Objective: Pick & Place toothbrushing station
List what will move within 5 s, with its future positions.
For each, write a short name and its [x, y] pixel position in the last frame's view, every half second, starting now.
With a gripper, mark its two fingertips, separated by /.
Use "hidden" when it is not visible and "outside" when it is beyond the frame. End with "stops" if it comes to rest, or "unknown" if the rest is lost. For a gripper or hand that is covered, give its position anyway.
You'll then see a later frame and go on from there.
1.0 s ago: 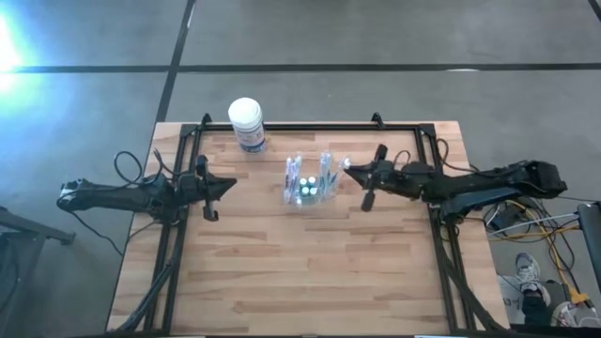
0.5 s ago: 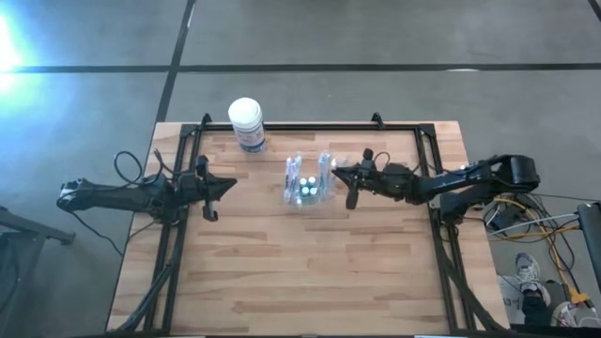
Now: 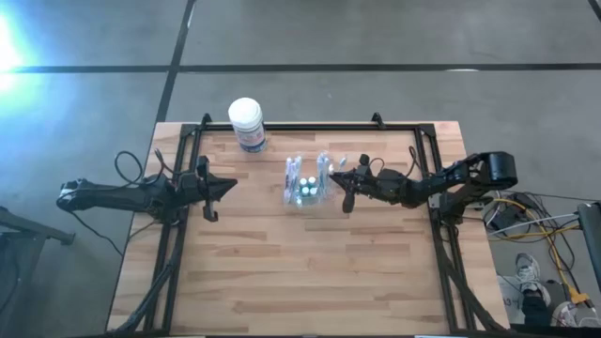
robot's left gripper: [239, 182]/[239, 183] [239, 182]/[240, 183] [240, 182]/[240, 183] [241, 189]/[241, 189] [236, 193]/[236, 193] stops
robot's right gripper: [329, 175]/[330, 175] [329, 181]/[330, 178] [338, 179]/[340, 172] [367, 189]/[366, 188] [378, 195]/[378, 195] stops

